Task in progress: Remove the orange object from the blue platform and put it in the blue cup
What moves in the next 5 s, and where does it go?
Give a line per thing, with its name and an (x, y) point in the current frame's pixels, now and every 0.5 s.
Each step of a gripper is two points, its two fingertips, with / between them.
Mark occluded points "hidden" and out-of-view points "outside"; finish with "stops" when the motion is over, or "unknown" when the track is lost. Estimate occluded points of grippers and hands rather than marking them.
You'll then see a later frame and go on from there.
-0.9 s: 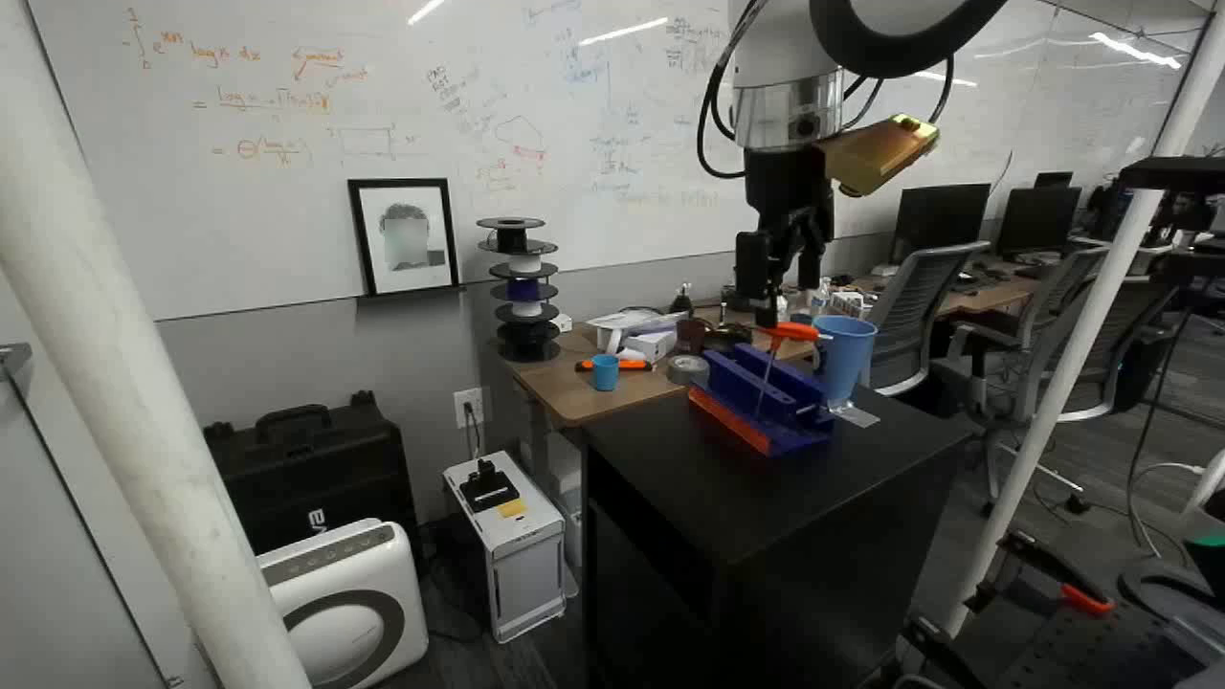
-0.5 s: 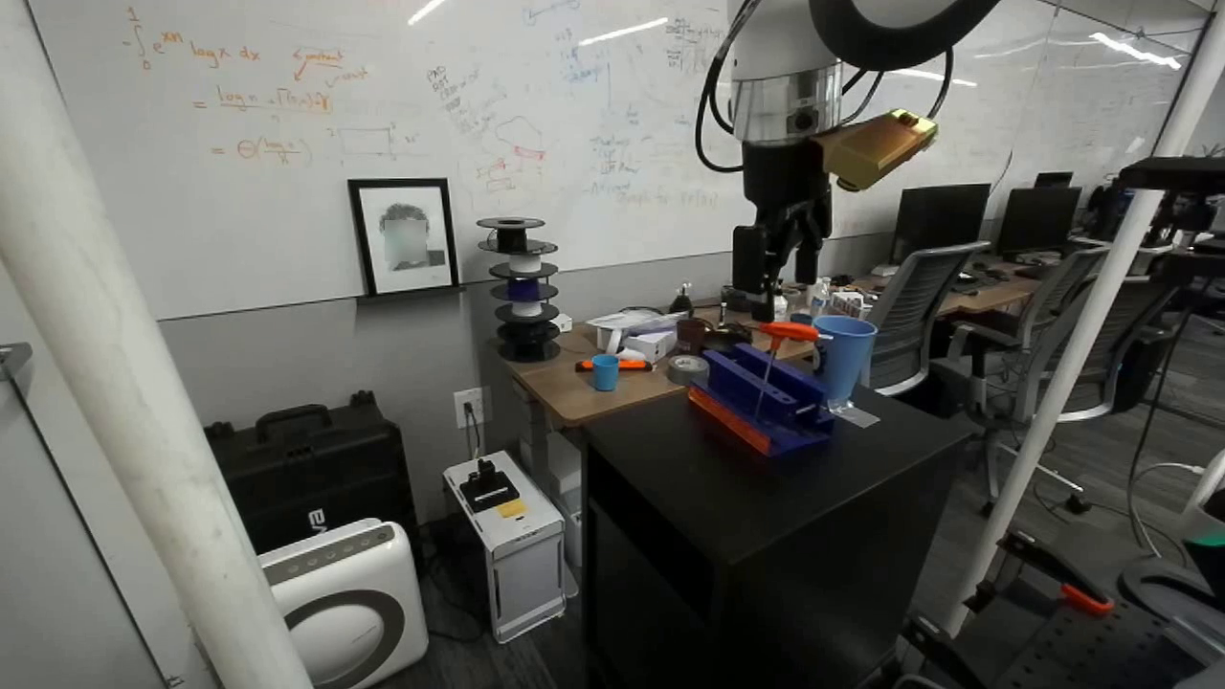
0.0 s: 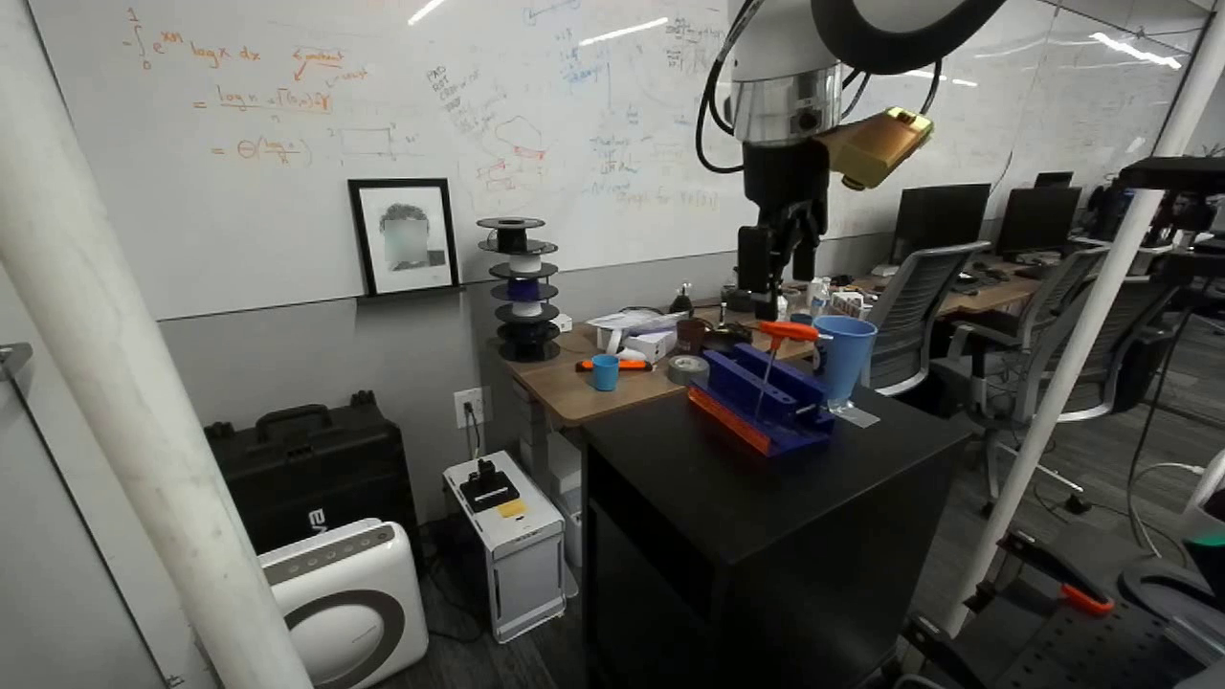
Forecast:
orange T-handle hex key: (781, 350) (781, 350) (781, 350) (781, 350) (781, 350) (780, 350) (778, 342) (776, 312) (783, 264) (817, 214) (849, 228)
gripper: (800, 280)/(766, 317) (799, 259)/(779, 290) (794, 274)/(785, 303) (787, 307)/(780, 334) (784, 326)/(780, 345) (778, 336)/(777, 342) (778, 332)/(777, 339) (775, 301)/(774, 307) (785, 253)/(783, 258) (822, 189)/(818, 195) (854, 206)/(848, 211)

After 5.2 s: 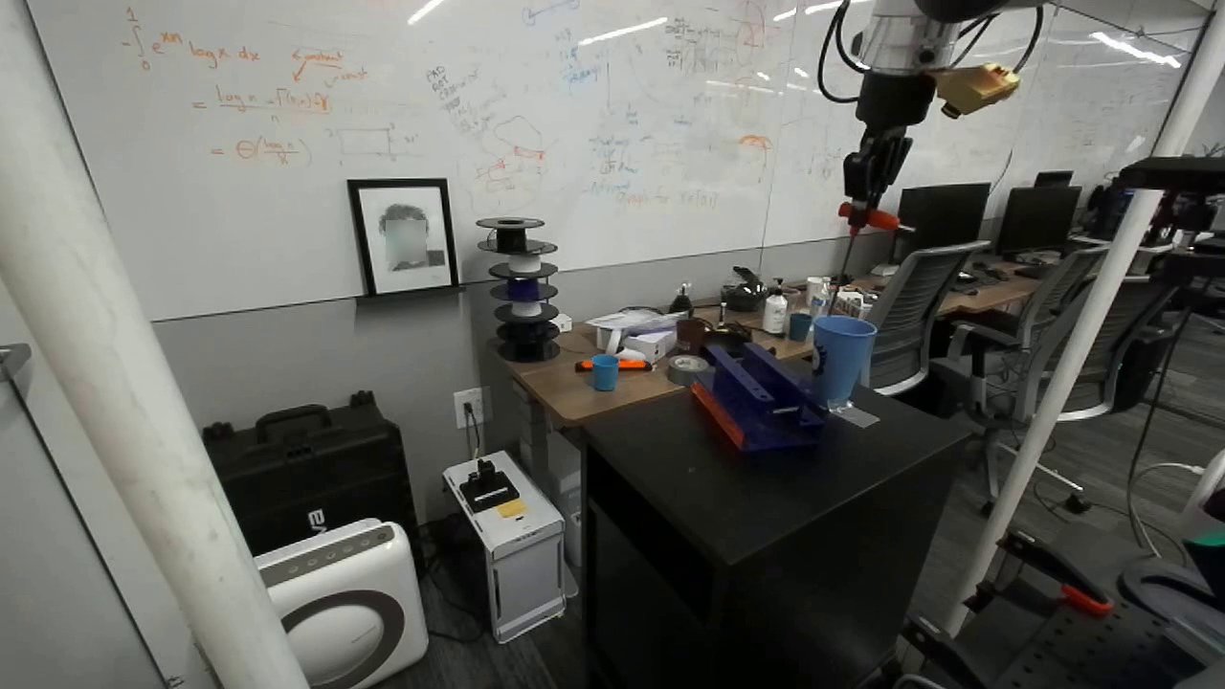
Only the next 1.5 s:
orange T-handle hex key: (861, 239) (867, 293) (857, 340) (854, 343)
gripper: (864, 222)/(857, 227) (875, 259)/(868, 264) (880, 257)/(854, 271) (870, 217)/(833, 231)

